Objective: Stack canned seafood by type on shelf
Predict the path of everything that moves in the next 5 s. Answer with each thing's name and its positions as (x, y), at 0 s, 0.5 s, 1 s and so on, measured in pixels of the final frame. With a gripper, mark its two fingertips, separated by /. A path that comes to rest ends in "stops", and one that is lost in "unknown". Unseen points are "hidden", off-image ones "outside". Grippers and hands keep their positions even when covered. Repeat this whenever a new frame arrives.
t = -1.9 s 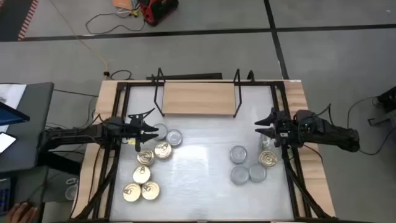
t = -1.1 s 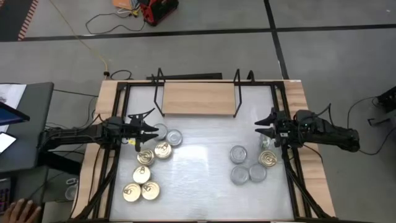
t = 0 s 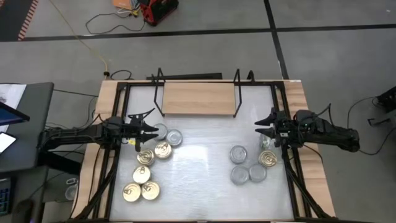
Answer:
robot's right gripper: (255, 130)/(254, 123) (255, 130)/(254, 123) (255, 129)/(254, 123) (256, 124)/(254, 120) (256, 114)/(256, 110) (250, 121)/(250, 115) (247, 123)/(250, 117) (259, 126)/(267, 118) (265, 139)/(277, 133) (263, 145)/(275, 139) (258, 143)/(270, 138)

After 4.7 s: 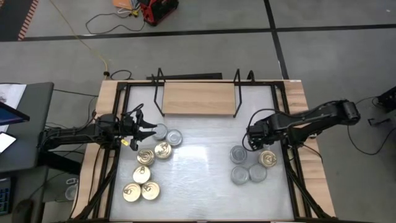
silver can with green label: (265, 140) (252, 139) (240, 137) (222, 124) (211, 108) (212, 104) (216, 105) stops
robot's left gripper: (157, 126)/(156, 131) (157, 126)/(156, 131) (157, 125)/(157, 130) (156, 122)/(156, 127) (156, 130)/(155, 135) (156, 133)/(155, 137) (157, 132)/(155, 136) (157, 138)/(156, 142) stops
robot's right gripper: (259, 146)/(270, 140) (259, 142)/(269, 138) (245, 145)/(249, 141) (220, 127)/(221, 120) (211, 109)/(212, 104) (215, 106)/(216, 100) (215, 113)/(218, 101) (218, 143)/(219, 129) (241, 152)/(243, 142) (242, 149)/(244, 144) (244, 147)/(245, 146)

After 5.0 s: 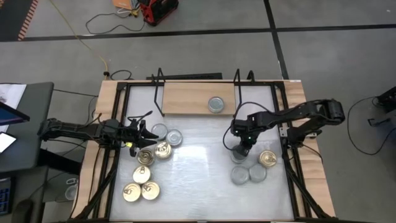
silver can with green label: (238, 154) (241, 147) (244, 141) (244, 141) hidden (225, 139) (219, 115) (216, 103) stops
robot's right gripper: (244, 147)/(245, 146) (250, 141)/(250, 140) (253, 128)/(254, 126) (241, 142)/(248, 130) (243, 145)/(248, 135) (232, 144)/(233, 138) (213, 119)/(213, 114) (216, 105)/(217, 98) (213, 109)/(214, 101) (213, 109)/(215, 100) (209, 118)/(212, 108)

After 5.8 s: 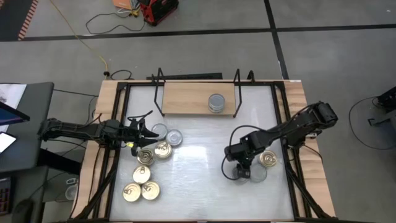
silver can with green label: (239, 175) (239, 175) (242, 168) (243, 163) hidden hidden hidden (225, 143) (220, 123) (216, 103) (216, 99)
robot's right gripper: (240, 170)/(240, 163) (240, 168)/(240, 165) (245, 158)/(246, 156) (246, 147)/(247, 145) (241, 166)/(245, 155) (244, 170)/(248, 158) (245, 167)/(247, 160) (226, 145)/(227, 139) (219, 110)/(221, 105) (216, 103)/(217, 97) (216, 108)/(217, 100)

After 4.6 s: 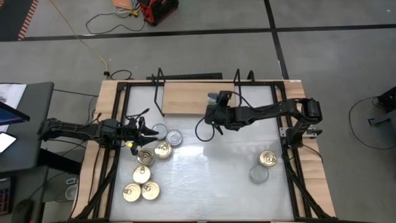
gold pull-tab can: (267, 159) (267, 159) (267, 159) (267, 159) (267, 159) (267, 159) (267, 159) (262, 160) (256, 161) hidden hidden
robot's right gripper: (216, 103)/(218, 97) (217, 108)/(219, 100) (217, 107)/(219, 99) (216, 113)/(218, 104) (246, 155)/(248, 148) (263, 156)/(265, 151) (268, 151)/(269, 146) (261, 146)/(261, 144) (254, 142)/(254, 141) (242, 150)/(242, 148) (250, 173)/(245, 159)

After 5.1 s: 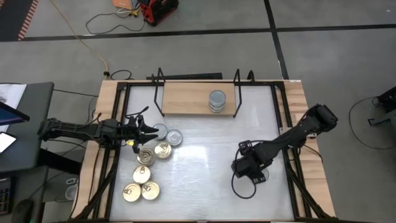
gold pull-tab can: hidden hidden (222, 159) (194, 132) (183, 107) (179, 105) stops
robot's left gripper: (159, 130)/(158, 135) (159, 133)/(158, 137) (159, 131)/(158, 136) (159, 131)/(158, 136) (157, 138)/(155, 143) (157, 137)/(155, 142) (157, 138)/(155, 143) (157, 138)/(155, 143) (158, 139)/(156, 144) (162, 143)/(161, 148) (170, 154)/(169, 159)
robot's right gripper: (250, 171)/(245, 157) (254, 167)/(248, 157) (232, 165)/(228, 158) (193, 132)/(191, 125) (182, 112)/(181, 105) (178, 110)/(177, 103) (176, 114)/(176, 103) (173, 120)/(173, 108) (187, 149)/(187, 135) (201, 148)/(203, 136) (209, 143)/(213, 131)

